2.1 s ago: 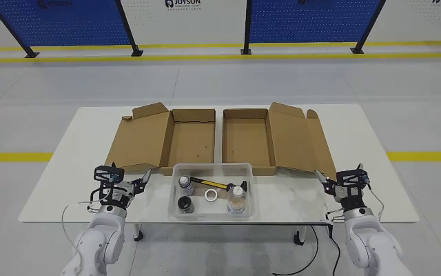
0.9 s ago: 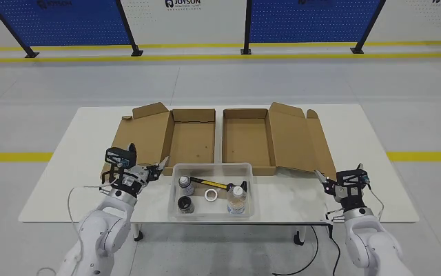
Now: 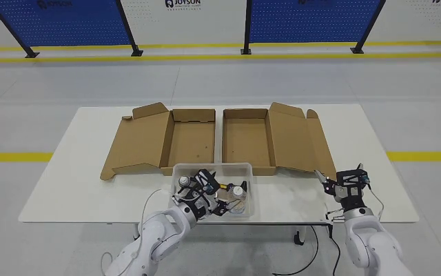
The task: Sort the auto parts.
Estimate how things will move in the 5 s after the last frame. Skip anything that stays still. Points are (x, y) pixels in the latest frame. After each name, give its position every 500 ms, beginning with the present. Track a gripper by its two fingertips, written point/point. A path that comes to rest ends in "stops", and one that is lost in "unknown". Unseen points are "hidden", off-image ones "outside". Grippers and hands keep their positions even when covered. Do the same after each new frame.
clear plastic bottle: (237, 201) (237, 201) (237, 201) (239, 199) (241, 196) (247, 196) (252, 195) (257, 195) (257, 195) (258, 195) (262, 193)
small spray can: (187, 186) (187, 186) (187, 186) (187, 186) (187, 186) (191, 189) (195, 192) (199, 195) stops
clear plastic bin: (212, 191) (212, 191) (212, 191) (212, 191) (212, 191) (216, 192) (223, 193) (227, 193) stops
robot's left gripper: (212, 171)/(240, 203) (222, 179)/(249, 210) (228, 180)/(254, 212) (228, 179)/(255, 209) (234, 182)/(252, 202) (246, 184)/(256, 196) (249, 183)/(255, 190) (240, 175)/(265, 206) (250, 174)/(275, 208) (252, 174)/(276, 206) (261, 179)/(273, 195)

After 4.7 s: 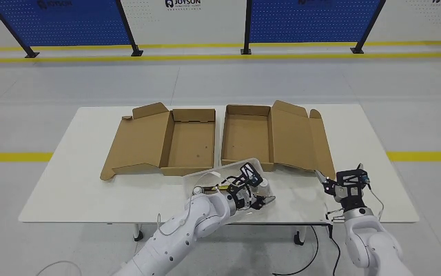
clear plastic bottle: (258, 195) (264, 191) (248, 173) (225, 154) (200, 138) (189, 135) (183, 135) (179, 142) (176, 148) stops
robot's left gripper: (256, 175)/(275, 200) (261, 178)/(274, 194) (254, 166)/(268, 181) (215, 137)/(232, 151) (192, 125)/(211, 136) (180, 126)/(199, 132) (175, 125)/(192, 130) (171, 128)/(188, 133) (162, 131)/(194, 140) (155, 124)/(192, 134) (178, 148)/(211, 173)

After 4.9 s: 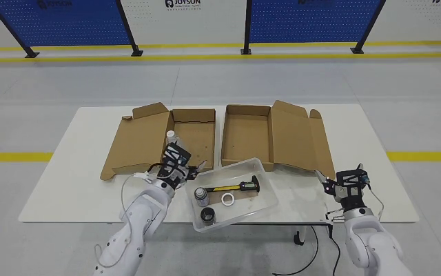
robot's left gripper: (172, 140)/(207, 163) (188, 168)/(218, 196) (188, 169)/(218, 197) (195, 176)/(219, 203) (194, 176)/(218, 203) (194, 178)/(217, 204) (197, 180)/(216, 200) (197, 181)/(216, 204) (197, 183)/(213, 203) (199, 186)/(209, 200) (200, 185)/(210, 197)

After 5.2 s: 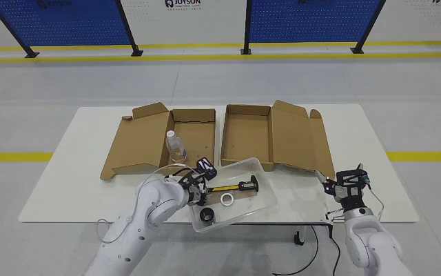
small spray can: (201, 193) (205, 191) (205, 190) (199, 168) (201, 158) (201, 152) (201, 155) stops
robot's left gripper: (201, 184)/(210, 196) (206, 179)/(215, 193) (206, 178)/(216, 192) (198, 155)/(211, 166) (201, 143)/(213, 153) (199, 144)/(210, 152) (198, 146)/(210, 154) (193, 143)/(214, 157) (190, 134)/(219, 156) (202, 169)/(221, 198) (203, 189)/(215, 215)

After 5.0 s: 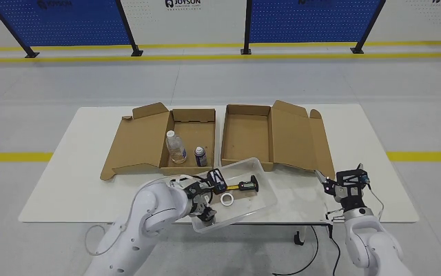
black cylindrical part: (207, 217) (207, 217) (206, 217) (203, 214) (198, 206) (194, 198) (197, 192) (192, 175) (189, 161) stops
clear plastic bin: (229, 194) (229, 194) (228, 195) (226, 194) (223, 194) stops
robot's left gripper: (203, 189)/(215, 215) (200, 191)/(211, 217) (198, 195)/(206, 215) (198, 198)/(203, 210) (196, 199)/(196, 200) (193, 191)/(193, 192) (198, 185)/(199, 186) (194, 164)/(194, 165) (186, 154)/(187, 154) stops

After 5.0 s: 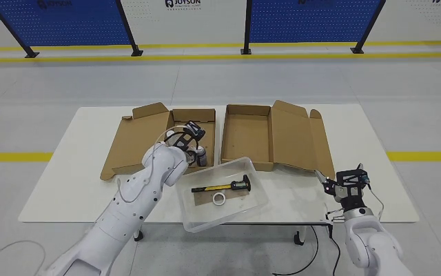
robot's left gripper: (186, 152)/(187, 153) (186, 153)/(187, 154) (185, 153)/(186, 154) (185, 153)/(187, 155) (187, 148)/(192, 152) (173, 133)/(201, 147) (130, 153)/(176, 158) (128, 159)/(174, 163) stops
robot's right gripper: (320, 169)/(366, 165) (320, 169)/(366, 165) (320, 169)/(366, 165) (320, 169)/(366, 165) (320, 169)/(366, 165) (320, 169)/(366, 165) (320, 169)/(366, 165) (320, 169)/(366, 165) (318, 168)/(363, 165) (285, 163)/(325, 148) (270, 170)/(302, 145)

